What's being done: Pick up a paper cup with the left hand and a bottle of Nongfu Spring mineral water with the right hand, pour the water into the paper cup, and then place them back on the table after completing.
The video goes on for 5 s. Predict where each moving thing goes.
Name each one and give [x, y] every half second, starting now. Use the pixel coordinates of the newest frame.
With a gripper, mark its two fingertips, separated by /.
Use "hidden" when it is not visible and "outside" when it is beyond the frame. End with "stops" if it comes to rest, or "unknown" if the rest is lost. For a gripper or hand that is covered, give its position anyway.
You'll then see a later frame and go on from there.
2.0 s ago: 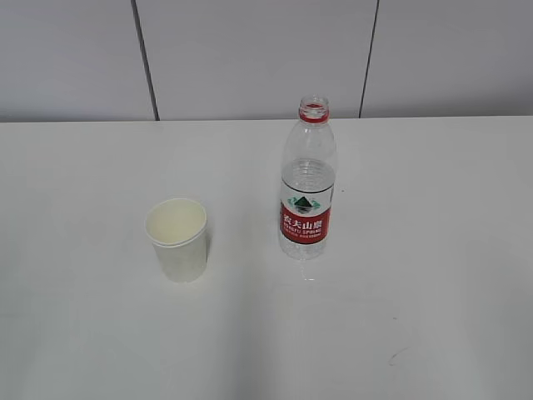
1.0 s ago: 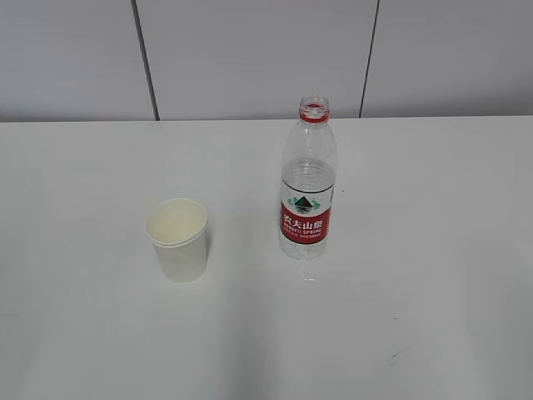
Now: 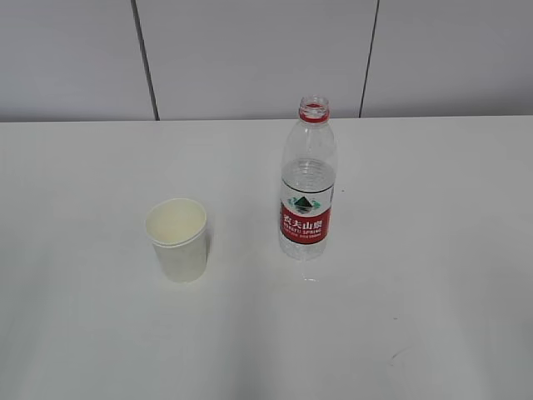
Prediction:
robot's left gripper: outside outside outside outside outside outside outside outside outside outside [6, 171]/[52, 181]
robot's right gripper: outside outside outside outside outside outside outside [515, 127]/outside [499, 133]/outside [468, 128]/[522, 113] [421, 159]/[467, 140]

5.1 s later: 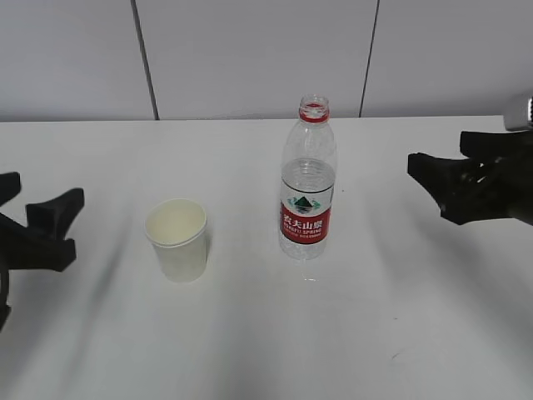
clear water bottle with red label: [307, 182] [307, 182] [307, 182] [307, 182] [307, 182] [305, 181] [294, 176] [285, 166] [273, 159] [250, 155] [237, 151]
robot's left gripper: [28, 186]/[72, 197] [97, 243]/[131, 261] [140, 235]/[175, 257] [166, 229]/[198, 249] [169, 234]/[197, 251] [169, 233]/[196, 249] [167, 230]/[194, 245] [172, 239]/[196, 257] [179, 229]/[199, 246] [183, 231]/[202, 249] [182, 232]/[201, 251]
robot's right gripper: [413, 162]/[458, 143] [382, 207]/[419, 189] [365, 213]/[399, 194] [351, 213]/[382, 191] [328, 212]/[354, 188] [295, 213]/[316, 187] [285, 202]/[300, 184] [281, 184]/[292, 162] [279, 179]/[283, 153] [263, 167]/[261, 140] [247, 159]/[241, 133]

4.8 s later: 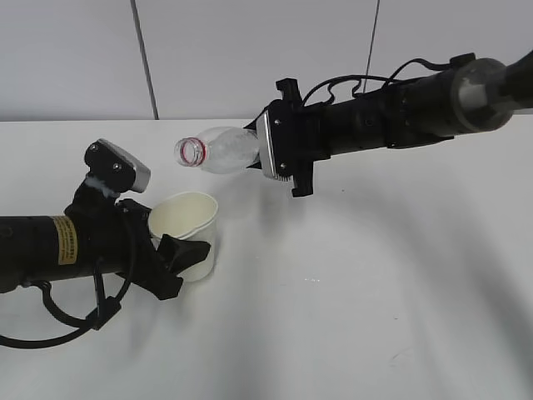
white paper cup: [186, 236] [184, 238] [186, 241] [187, 243] [188, 245] [189, 247] [191, 248] [191, 248] [176, 230] [157, 205] [161, 209]
clear water bottle with red label: [237, 149] [236, 154] [232, 143] [230, 138] [230, 138] [230, 138] [231, 138] [230, 138] [229, 134] [231, 118] [251, 119]
robot's left gripper: [183, 231]/[202, 249] [182, 233]/[201, 252] [184, 237]/[202, 257] [184, 237]/[203, 257] [185, 238]/[203, 259] [189, 239]/[206, 261] [189, 240]/[206, 262] [189, 240]/[206, 262] [182, 228]/[200, 248] [156, 201]/[176, 216] [162, 203]/[181, 218]
robot's right gripper: [251, 158]/[247, 132] [248, 159]/[240, 133] [246, 133]/[236, 107] [246, 133]/[234, 109] [246, 132]/[233, 109] [246, 132]/[233, 109] [246, 132]/[233, 110] [246, 131]/[233, 109] [245, 138]/[237, 112] [236, 140]/[247, 121] [252, 145]/[260, 133]

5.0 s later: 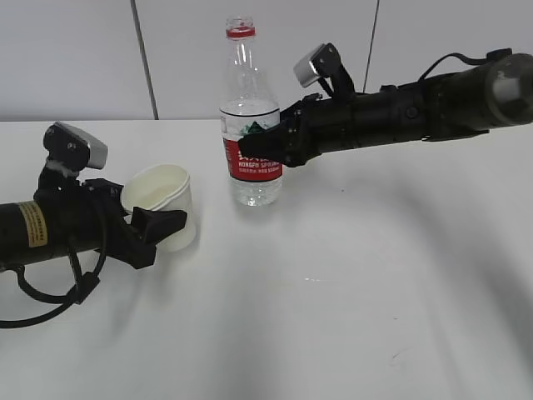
white paper cup: [160, 208] [177, 222] [184, 241] [185, 246] stops
clear water bottle with red label: [250, 118] [260, 139] [262, 150] [260, 162] [259, 177] stops
robot's left gripper: [161, 203]/[181, 218] [176, 215]/[194, 231] [185, 231]/[202, 246] [184, 240]/[201, 258] [180, 236]/[203, 261] [168, 244]/[190, 274] [125, 245]/[151, 275] [53, 212]/[89, 226] [15, 172]/[56, 183] [5, 181]/[46, 191] outside/[22, 223]
robot's right gripper: [249, 143]/[258, 132] [262, 171]/[267, 155] [261, 182]/[265, 164] [257, 189]/[262, 171] [258, 206]/[261, 181] [282, 213]/[283, 182] [325, 204]/[328, 174] [364, 152]/[384, 131] [441, 147]/[476, 135] [471, 140]/[511, 133] [457, 161]/[497, 158]

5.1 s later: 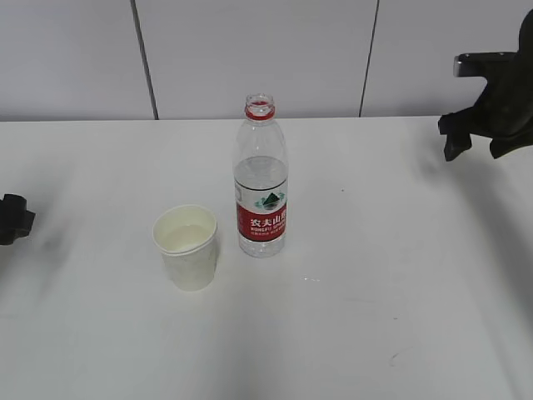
robot's left gripper: outside/[20, 226] outside/[19, 251] outside outside outside outside stops
robot's right gripper: [456, 154]/[496, 151] [463, 121]/[505, 119] [481, 134]/[527, 133] [527, 188]/outside outside outside outside stops

